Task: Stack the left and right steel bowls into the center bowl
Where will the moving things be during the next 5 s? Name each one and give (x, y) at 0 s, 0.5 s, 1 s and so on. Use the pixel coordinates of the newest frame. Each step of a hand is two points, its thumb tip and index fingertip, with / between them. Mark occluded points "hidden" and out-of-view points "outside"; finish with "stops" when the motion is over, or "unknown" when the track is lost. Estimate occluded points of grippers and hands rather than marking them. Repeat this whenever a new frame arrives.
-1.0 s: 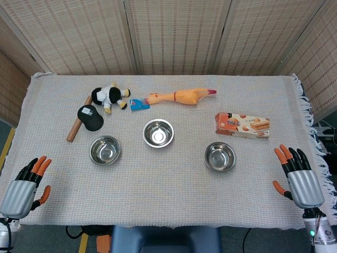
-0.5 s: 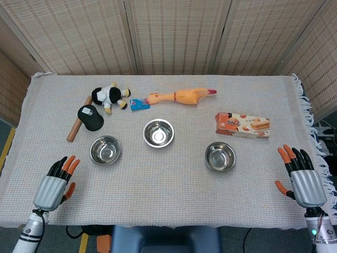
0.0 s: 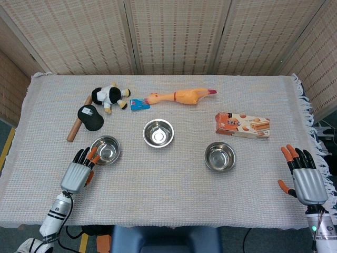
steel bowl: (105, 150) (107, 151) (111, 144) (128, 131) (154, 131) (158, 133) stops
steel bowl: (220, 157) (220, 157) (220, 157) (220, 157) (220, 157) (220, 157) (220, 157) (220, 157) (219, 155) (211, 146) (179, 131)
left robot hand: (93, 172)/(100, 156) (101, 167)/(106, 144) (104, 153)/(106, 134) (120, 139)/(122, 121) (145, 137)/(150, 119) (149, 142)/(160, 124) (134, 156)/(146, 137) (100, 167)/(109, 145) (94, 167)/(102, 145) (86, 167)/(94, 145) (78, 164)/(85, 141)
right robot hand: (279, 181)/(282, 148) (280, 181)/(282, 148) (280, 183)/(282, 149) (281, 182)/(284, 149) (285, 181)/(289, 148) (286, 181)/(290, 148) (265, 187)/(263, 154) (235, 185)/(227, 161) (221, 173)/(216, 143) (213, 162)/(208, 133) (181, 147)/(177, 118)

